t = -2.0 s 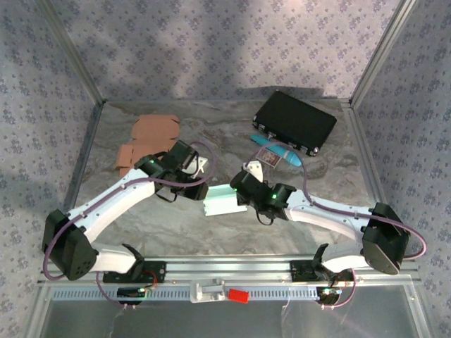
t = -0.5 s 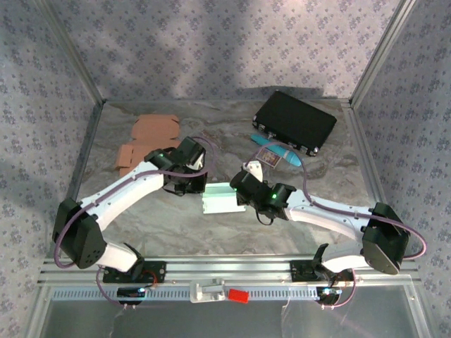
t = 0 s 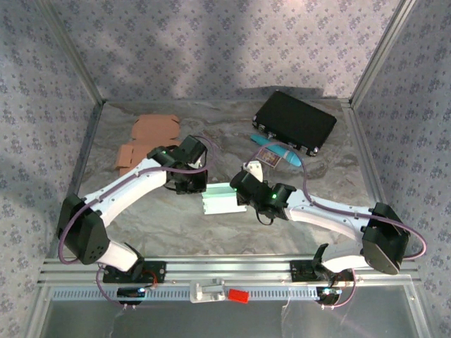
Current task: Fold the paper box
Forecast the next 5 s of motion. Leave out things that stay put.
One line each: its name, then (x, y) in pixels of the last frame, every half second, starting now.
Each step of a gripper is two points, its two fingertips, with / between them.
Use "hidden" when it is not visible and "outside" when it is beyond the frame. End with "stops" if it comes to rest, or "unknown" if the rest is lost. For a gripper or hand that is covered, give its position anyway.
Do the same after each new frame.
mint green paper box: (224, 198) (226, 201) (228, 205) stops
robot's left gripper: (202, 190)/(202, 190) (203, 190)/(203, 190) (205, 198)/(205, 198) (208, 198)/(208, 198) (209, 200)/(209, 200) (209, 200)/(209, 200) (209, 201)/(209, 201) (205, 204)/(211, 205) (199, 207)/(211, 208) (202, 208)/(212, 204) (204, 210)/(212, 207)
robot's right gripper: (246, 187)/(246, 187) (246, 188)/(246, 187) (248, 191)/(248, 191) (242, 194)/(258, 193) (261, 186)/(270, 201) (253, 189)/(260, 205) (250, 197)/(254, 208) (249, 202)/(254, 211) stops

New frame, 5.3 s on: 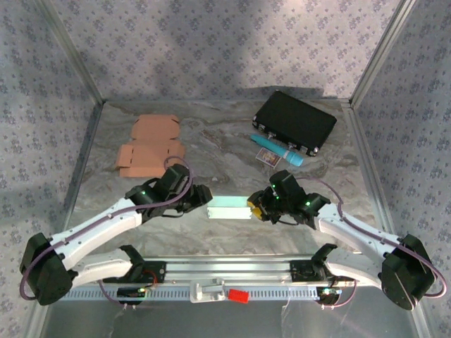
mint green paper box: (230, 208) (230, 207) (233, 206) (236, 212) (238, 217) (238, 217) (238, 217) (238, 217) (238, 217) (240, 217) (245, 218)
robot's left gripper: (201, 201)/(210, 197) (206, 206)/(210, 203) (211, 206)/(213, 205) (211, 232)/(214, 233) (197, 199)/(216, 196) (113, 186)/(142, 177) (117, 193)/(143, 187) (101, 185)/(121, 165) (110, 179)/(125, 161) (124, 167)/(134, 157) (135, 170)/(146, 163)
robot's right gripper: (249, 203)/(253, 210) (249, 203)/(253, 210) (251, 202)/(256, 208) (259, 228)/(265, 230) (259, 190)/(285, 196) (315, 176)/(344, 182) (315, 183)/(342, 190) (296, 151)/(320, 161) (208, 161)/(230, 164) (187, 198)/(202, 198) (204, 220)/(218, 219)

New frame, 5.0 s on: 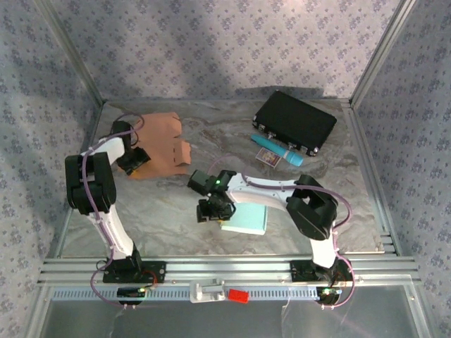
mint green paper box: (245, 218) (304, 215) (314, 217) stops
orange paper box: (157, 146) (175, 156) (206, 174) (206, 174) (206, 174) (209, 169) (211, 163) (218, 154) (223, 151) stops
robot's left gripper: (136, 171)/(146, 163) (157, 183)/(167, 176) (189, 198)/(200, 189) (173, 172)/(183, 163) (176, 176)/(187, 169) (177, 178)/(190, 173) (177, 166)/(191, 160) (176, 178)/(193, 184) (185, 175)/(202, 192) (206, 163)/(219, 179) (215, 172)/(215, 172)
robot's right gripper: (205, 220)/(219, 219) (262, 208)/(276, 210) (258, 189)/(272, 192) (234, 181)/(241, 190) (233, 182)/(240, 191) (237, 178)/(242, 185) (239, 176)/(239, 176) (247, 156)/(247, 156) (251, 145)/(251, 145) (252, 150)/(252, 150) (255, 147)/(255, 147)

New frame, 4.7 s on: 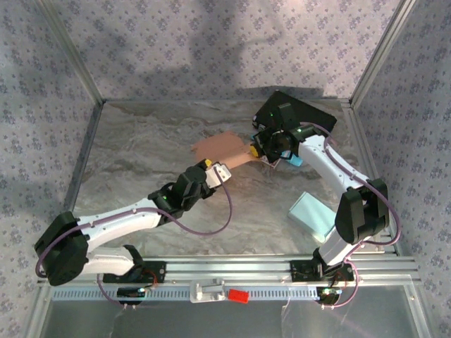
orange paper box: (223, 152) (223, 147) (221, 147) (219, 148) (219, 148) (218, 148) (218, 147) (226, 158) (231, 173) (222, 175) (228, 176)
robot's left gripper: (210, 164)/(218, 174) (216, 171)/(216, 171) (217, 160)/(217, 161) (216, 162)/(217, 162) (217, 161)/(217, 161) (217, 161)/(217, 161) (218, 161)/(218, 161) (199, 136)/(215, 147) (152, 122)/(166, 116) (164, 144)/(175, 138) (163, 170)/(175, 166)
robot's right gripper: (253, 150)/(253, 150) (255, 142)/(255, 143) (264, 117)/(270, 132) (235, 137)/(242, 150) (231, 146)/(235, 152) (233, 148)/(234, 151) (233, 149)/(234, 150) (236, 145)/(236, 145) (224, 129)/(224, 129) (209, 149)/(209, 150) (211, 157)/(211, 157)

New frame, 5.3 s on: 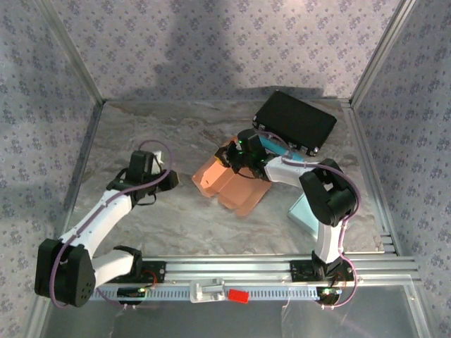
orange paper box: (231, 176) (228, 171) (228, 170) (228, 170) (228, 170) (228, 170) (226, 173) (222, 176) (219, 179) (216, 181) (213, 183)
robot's left gripper: (170, 180)/(176, 178) (188, 182)/(195, 184) (195, 181)/(202, 184) (199, 179)/(205, 181) (201, 177)/(208, 179) (199, 176)/(207, 177) (200, 174)/(205, 174) (201, 172)/(201, 172) (189, 167)/(190, 167) (184, 172)/(185, 172) (189, 171)/(189, 171)
robot's right gripper: (215, 155)/(215, 156) (214, 152)/(214, 152) (213, 153)/(213, 153) (213, 151)/(213, 151) (212, 152)/(212, 152) (212, 152)/(212, 152) (212, 151)/(212, 151) (213, 149)/(213, 149) (220, 148)/(230, 165) (241, 151)/(250, 159) (246, 155)/(250, 161)

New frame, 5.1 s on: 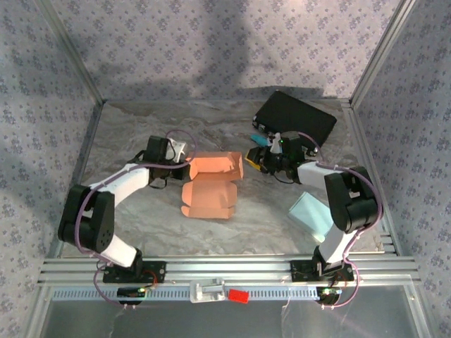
orange paper box: (212, 184) (214, 178) (215, 175) (214, 175) (211, 176) (214, 171) (214, 172) (213, 175) (214, 179) (215, 184) (217, 187)
robot's left gripper: (189, 169)/(189, 169) (191, 165)/(191, 165) (191, 167)/(191, 167) (191, 166)/(191, 166) (187, 164)/(187, 164) (190, 160)/(191, 160) (191, 160)/(192, 160) (191, 162)/(191, 162) (191, 165)/(191, 165) (192, 169)/(192, 169) (195, 172)/(195, 172)
robot's right gripper: (245, 157)/(249, 161) (239, 168)/(248, 177) (232, 157)/(240, 167) (231, 148)/(234, 159) (255, 139)/(260, 145) (248, 146)/(254, 148) (237, 148)/(244, 148) (230, 154)/(236, 153) (224, 160)/(232, 157) (229, 163)/(233, 162) (233, 166)/(233, 166)

